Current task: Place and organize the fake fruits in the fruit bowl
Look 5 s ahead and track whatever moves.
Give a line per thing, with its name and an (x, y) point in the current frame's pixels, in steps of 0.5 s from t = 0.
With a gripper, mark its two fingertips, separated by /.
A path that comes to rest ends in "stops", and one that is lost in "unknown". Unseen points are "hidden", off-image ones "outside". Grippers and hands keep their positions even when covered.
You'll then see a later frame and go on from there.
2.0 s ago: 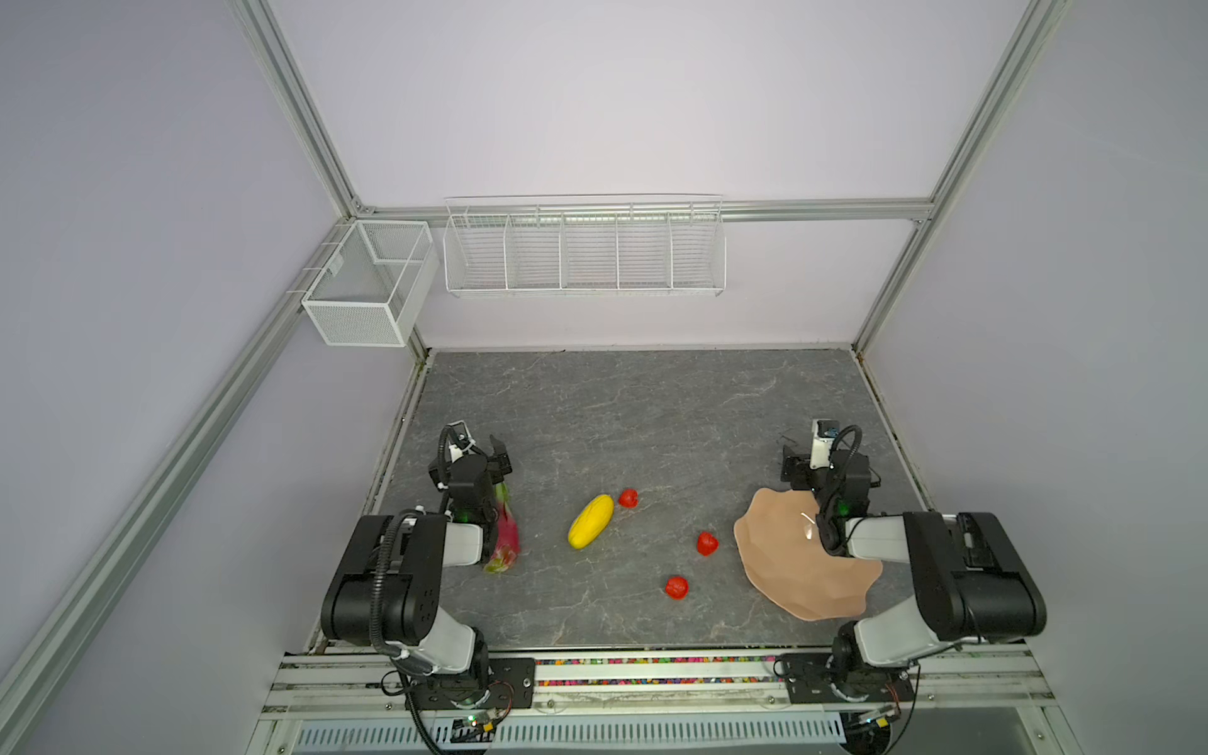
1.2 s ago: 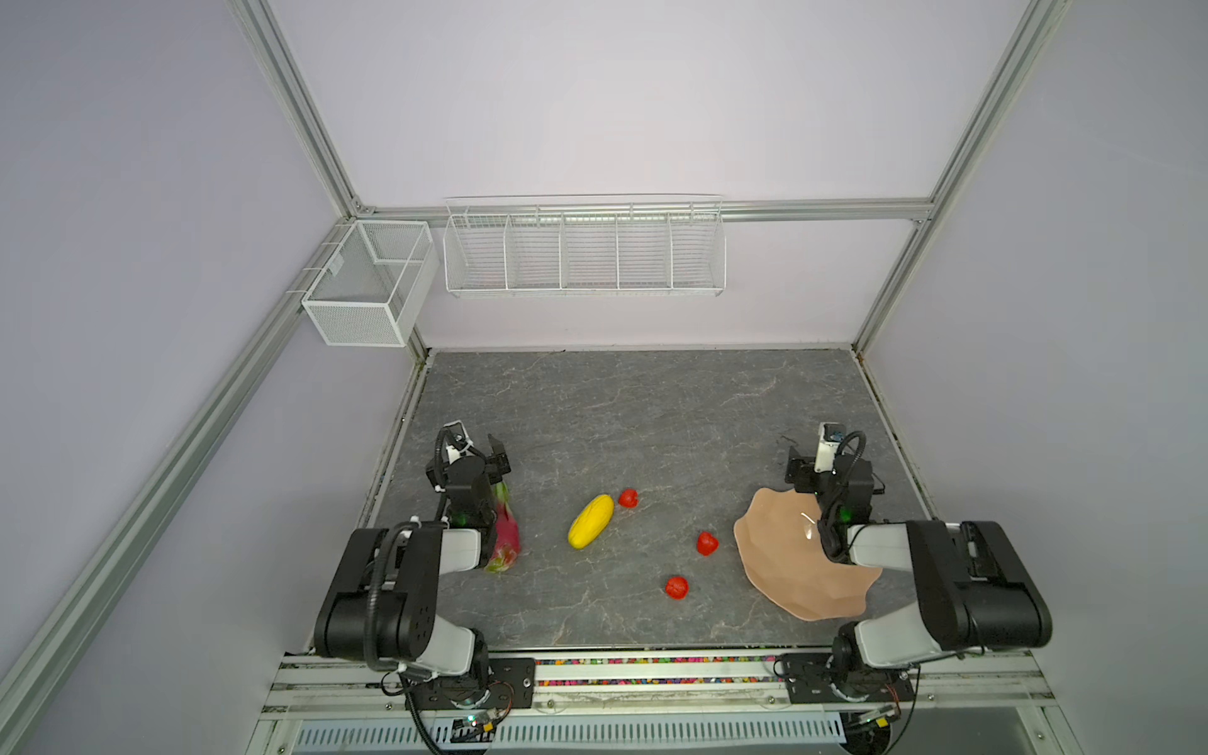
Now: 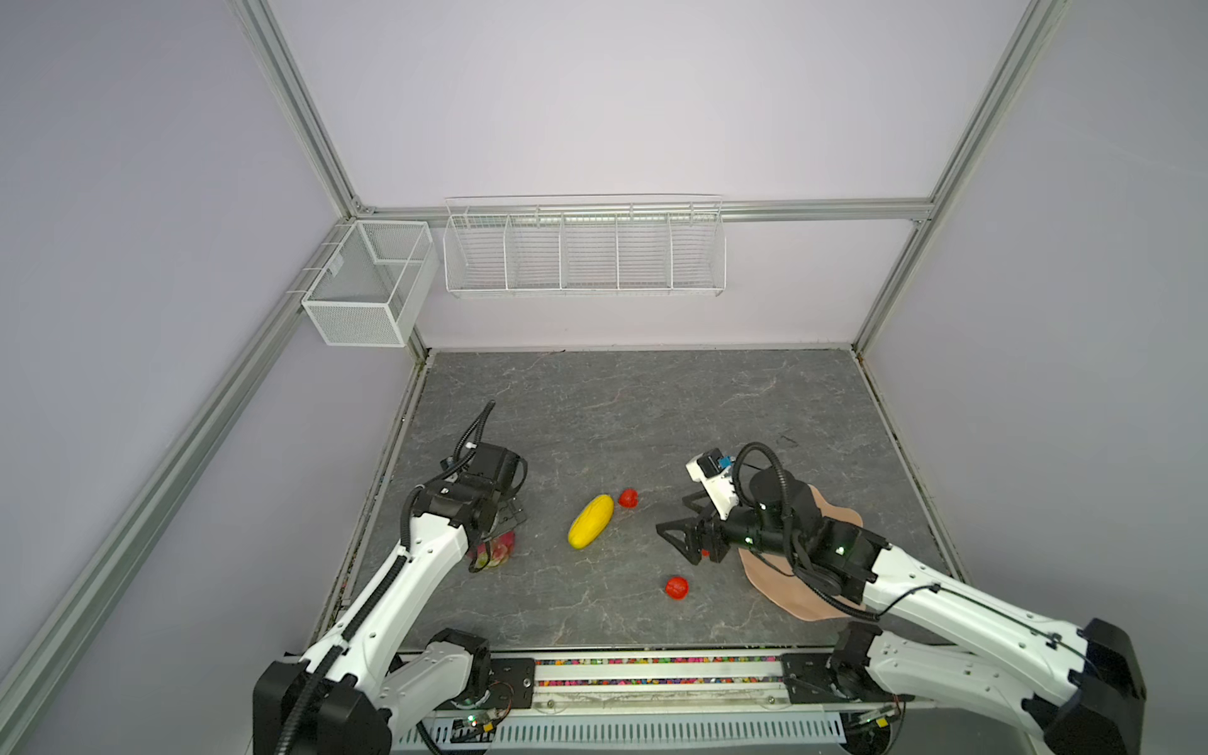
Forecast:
pink dragon fruit: (493, 532) (493, 532) (506, 510) (723, 430) (796, 500) (795, 542) stops
robot's left gripper: (454, 541)/(505, 514) (463, 556)/(513, 534) (484, 526)/(525, 509) (695, 456)/(735, 460) (774, 515)/(812, 530) (770, 546)/(806, 566) (766, 539)/(812, 567) (741, 479)/(791, 509) (567, 501)/(612, 517) (573, 513)/(611, 525) (577, 522)/(603, 530)
robot's right gripper: (657, 528)/(683, 501) (655, 531)/(680, 503) (674, 509)/(703, 488) (782, 520)/(819, 529) (807, 556)/(840, 568) (809, 559)/(841, 571) (809, 559)/(842, 571) (796, 546)/(829, 556) (735, 510)/(765, 512) (715, 511)/(744, 508) (715, 510)/(744, 507)

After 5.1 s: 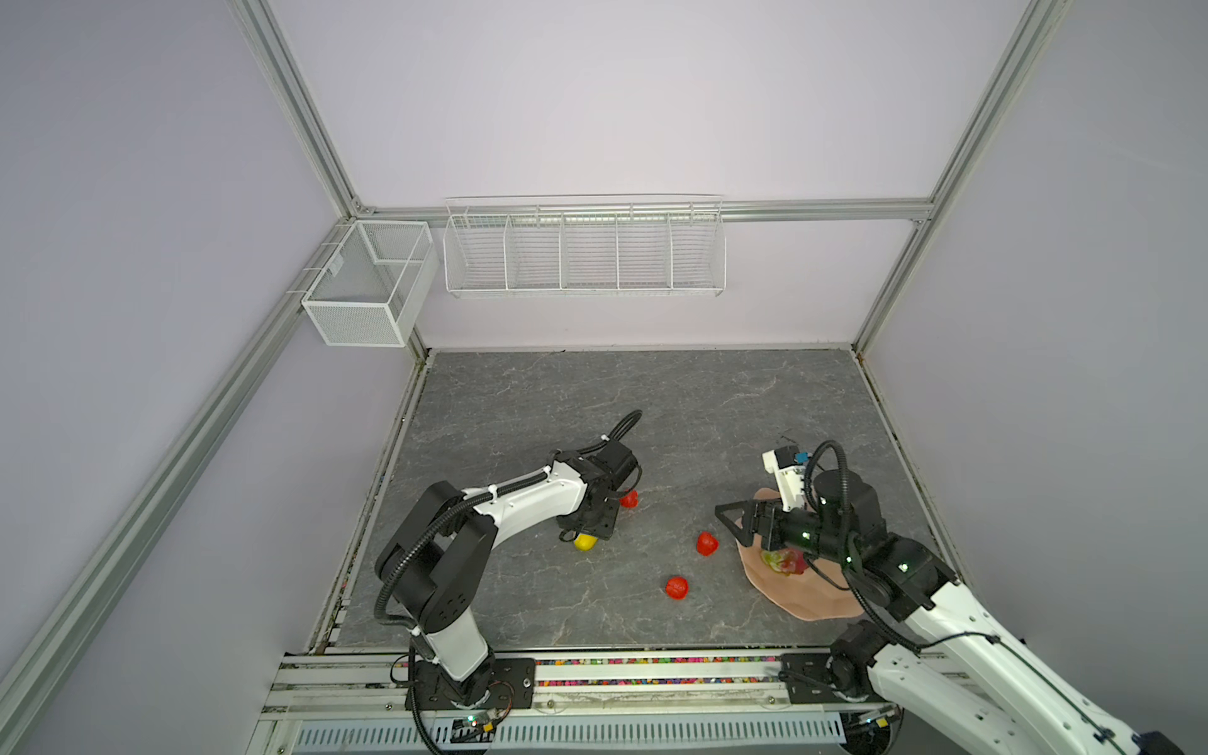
yellow mango: (595, 523) (649, 496) (772, 498) (764, 512) stops
robot's left gripper: (577, 523)/(602, 529) (639, 487)/(663, 493) (765, 502)/(786, 515) (753, 513)/(777, 529) (751, 505)/(780, 526) (692, 475)/(728, 497) (547, 501)/(602, 515) (529, 510)/(585, 521) (531, 510)/(588, 522) stops
robot's right gripper: (715, 510)/(744, 507) (754, 514)/(788, 517) (781, 546)/(815, 556) (780, 545)/(815, 556) (779, 541)/(814, 552) (763, 522)/(802, 529) (669, 493)/(708, 482) (618, 488)/(644, 466) (618, 513)/(637, 491) stops

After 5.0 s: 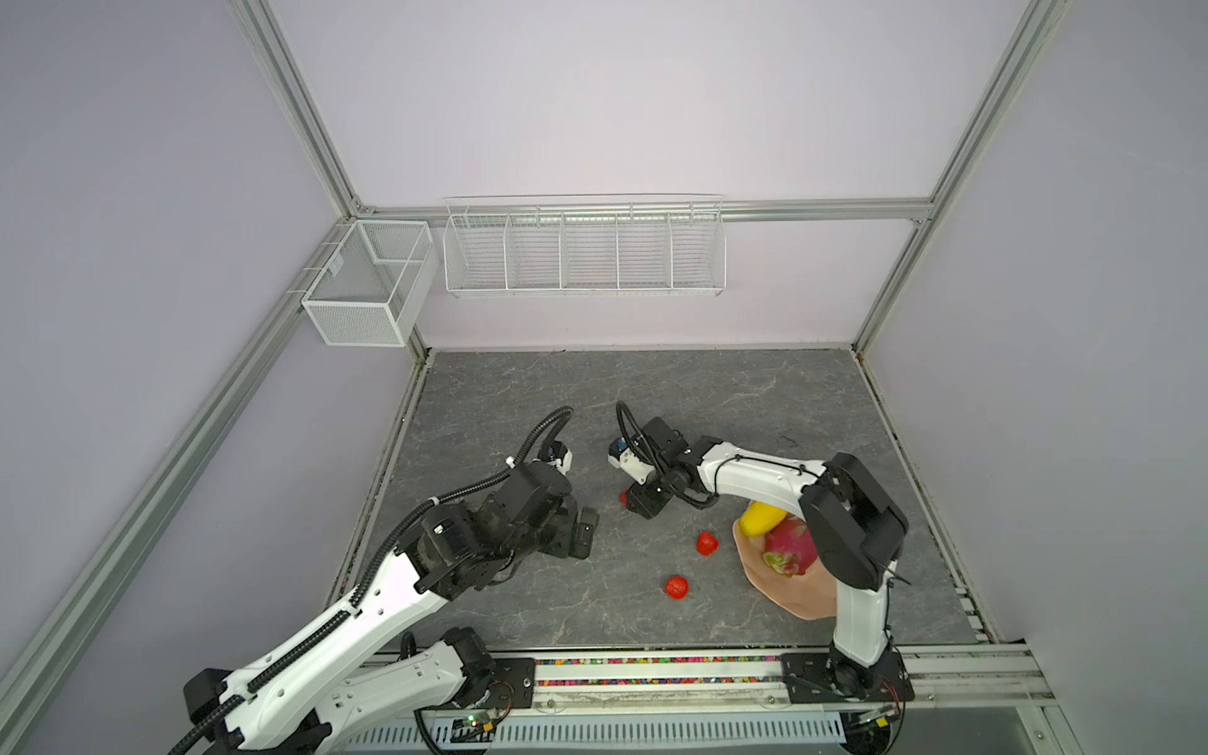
small red tomato: (629, 498) (629, 498) hidden hidden hidden hidden hidden hidden hidden (802, 587) (802, 587)
robot's left gripper: (540, 506)/(595, 520) (577, 494)/(626, 520) (561, 493)/(612, 517) (559, 494)/(611, 517) (569, 495)/(619, 520) (656, 491)/(692, 526) (686, 497)/(715, 537) (688, 513)/(715, 556) (678, 513)/(707, 556) (619, 497)/(658, 542) (592, 496)/(633, 540)
robot's right gripper: (628, 507)/(642, 492) (631, 486)/(655, 466) (620, 503)/(644, 486) (619, 502)/(634, 491) (649, 503)/(665, 493) (777, 538)/(800, 541) (804, 575)/(829, 580) (788, 583)/(815, 589) (775, 569)/(809, 572) (685, 537)/(717, 531) (678, 547)/(709, 545)

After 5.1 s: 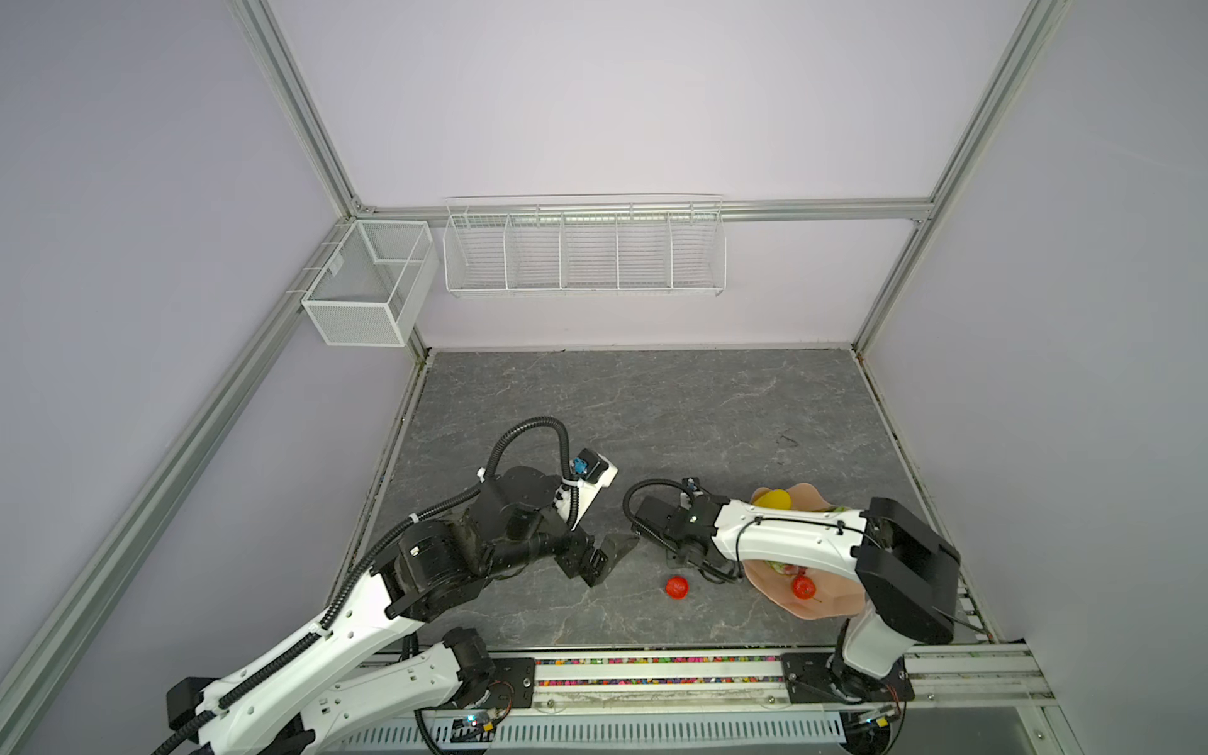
robot's left gripper: (594, 496)/(635, 540) (598, 497)/(638, 542) (599, 496)/(639, 542) (602, 494)/(642, 540) (622, 496)/(658, 544) (673, 506)/(700, 554) (671, 508)/(697, 557) (650, 518)/(677, 569) (635, 519)/(667, 566) (594, 535)/(631, 578) (582, 535)/(623, 574)
robot's right gripper: (680, 547)/(711, 546) (691, 535)/(721, 536) (690, 531)/(711, 531) (685, 529)/(704, 528) (720, 538)/(742, 538) (795, 573)/(819, 579) (771, 579)/(793, 584) (766, 579)/(796, 586) (748, 560)/(784, 562) (649, 592)/(679, 565) (656, 601)/(682, 575)

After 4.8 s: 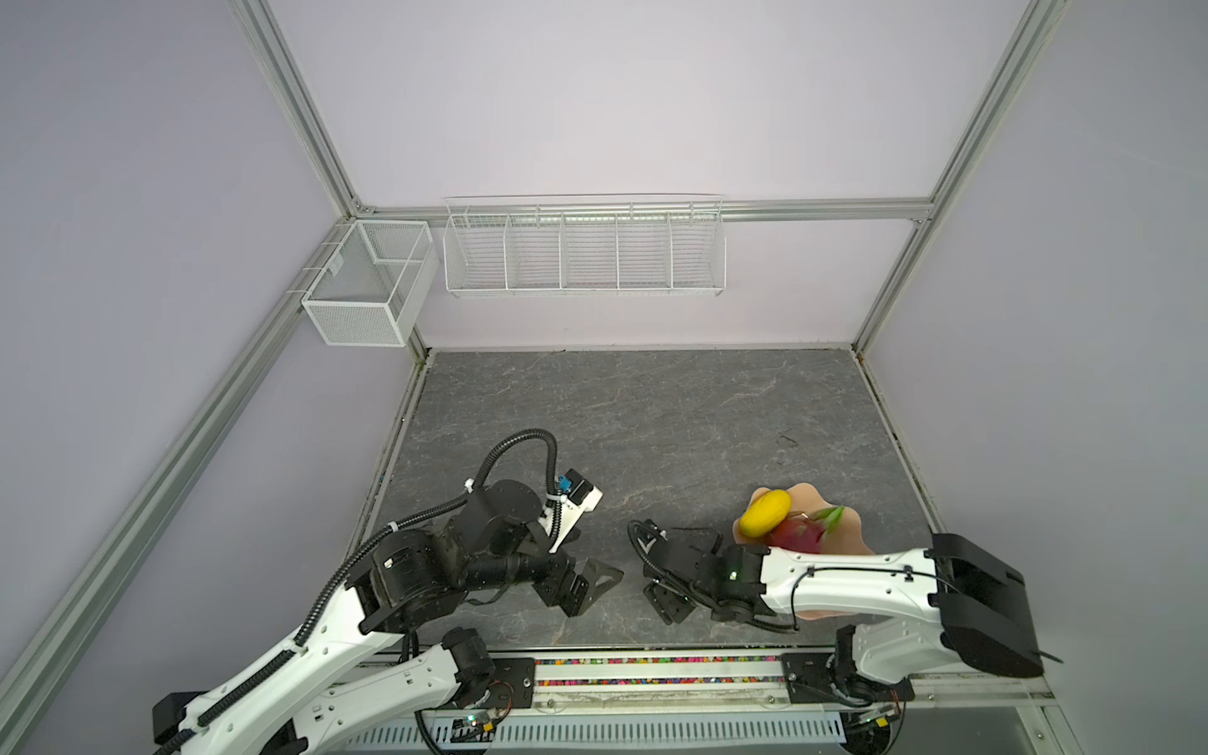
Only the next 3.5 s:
yellow mango: (764, 512) (764, 512) (764, 512) (764, 512) (764, 512) (764, 512) (765, 516) (768, 536)
small red tomato: hidden hidden hidden (802, 587) (802, 587) (802, 587) (807, 586) (833, 582)
small red tomato: hidden hidden hidden (780, 587) (780, 587) (780, 587) (787, 588) (822, 593)
robot's left gripper: (581, 535)/(620, 575) (584, 534)/(624, 573) (595, 523)/(635, 563) (660, 509)/(691, 554) (670, 510)/(697, 559) (654, 489)/(686, 536) (455, 445)/(506, 433) (441, 462)/(488, 447)
robot's right gripper: (649, 595)/(677, 568) (665, 599)/(682, 583) (700, 557)/(720, 548) (832, 556)/(858, 565) (821, 578)/(847, 588) (811, 539)/(858, 558) (815, 469)/(863, 478) (801, 459)/(843, 466)

